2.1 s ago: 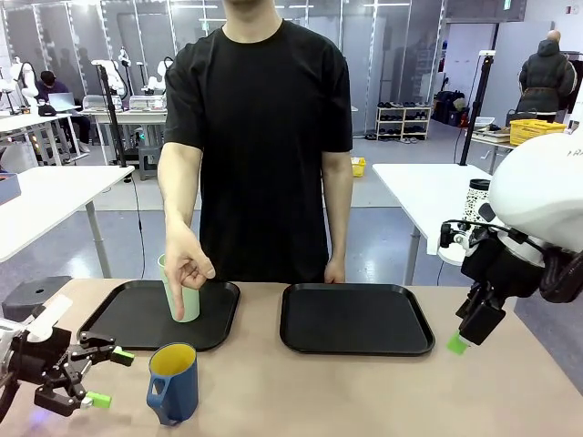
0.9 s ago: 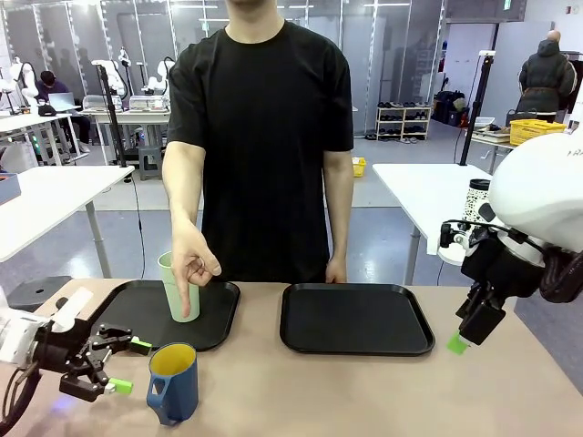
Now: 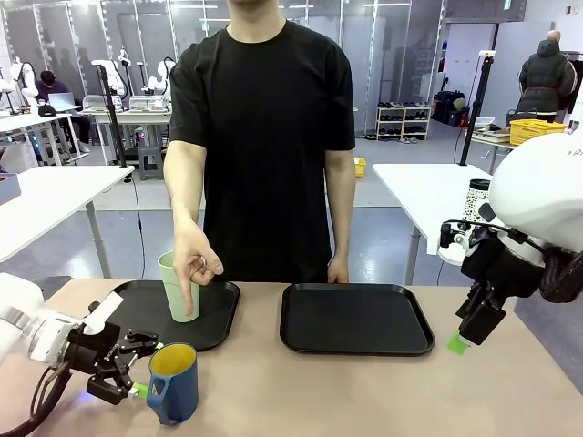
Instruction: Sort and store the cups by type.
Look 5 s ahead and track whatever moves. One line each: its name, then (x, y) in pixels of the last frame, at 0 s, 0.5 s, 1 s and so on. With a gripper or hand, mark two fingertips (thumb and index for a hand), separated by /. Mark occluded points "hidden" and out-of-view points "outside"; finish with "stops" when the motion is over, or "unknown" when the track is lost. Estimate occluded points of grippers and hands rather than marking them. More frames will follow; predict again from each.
blue mug with yellow interior: (173, 383) (175, 383) (177, 382) (177, 382) (178, 382) (183, 378) (196, 366) (210, 353) (219, 347) (222, 348) (258, 348)
hand on the left: (220, 270)/(189, 314) (220, 271)/(189, 314) (220, 272)/(189, 315) (220, 271)/(189, 314) (221, 271)/(190, 314) (220, 272)/(192, 312) (215, 278)/(194, 308) (209, 284)/(197, 303) (207, 288)/(199, 301) stops
robot's left gripper: (154, 394)/(173, 358) (159, 400)/(179, 363) (164, 401)/(185, 365) (172, 405)/(195, 368) (180, 410)/(204, 374) (193, 399)/(207, 377) (201, 391)/(204, 387) (212, 383)/(226, 356) (236, 364)/(246, 339) (235, 365)/(244, 340) (272, 365)/(276, 340)

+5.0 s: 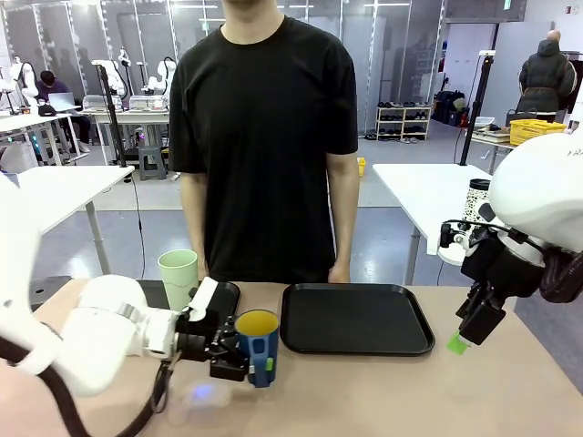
blue mug with yellow interior: (258, 348) (293, 320) (311, 303) (314, 300) (322, 303) (325, 310) stops
robot's left gripper: (272, 365)/(276, 340) (312, 334)/(310, 312) (328, 315)/(323, 295) (333, 309)/(326, 291) (340, 310)/(331, 293) (342, 318)/(332, 301) (344, 321)/(333, 303) (341, 329)/(327, 305) (337, 326)/(323, 302) (340, 326)/(325, 302) (333, 323)/(319, 299)

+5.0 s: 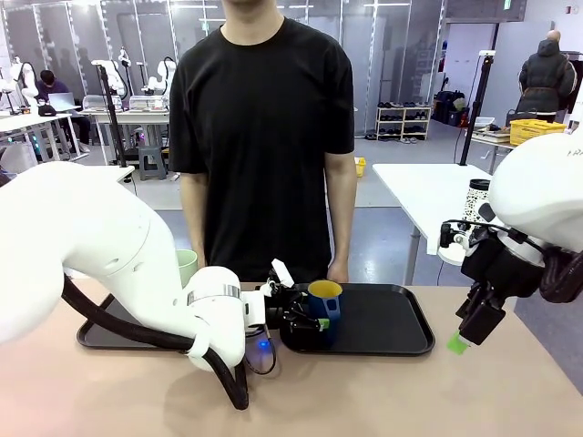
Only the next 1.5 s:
robot's left gripper: (333, 323)/(319, 299) (326, 329)/(310, 304) (313, 332)/(297, 307) (300, 338)/(284, 311)

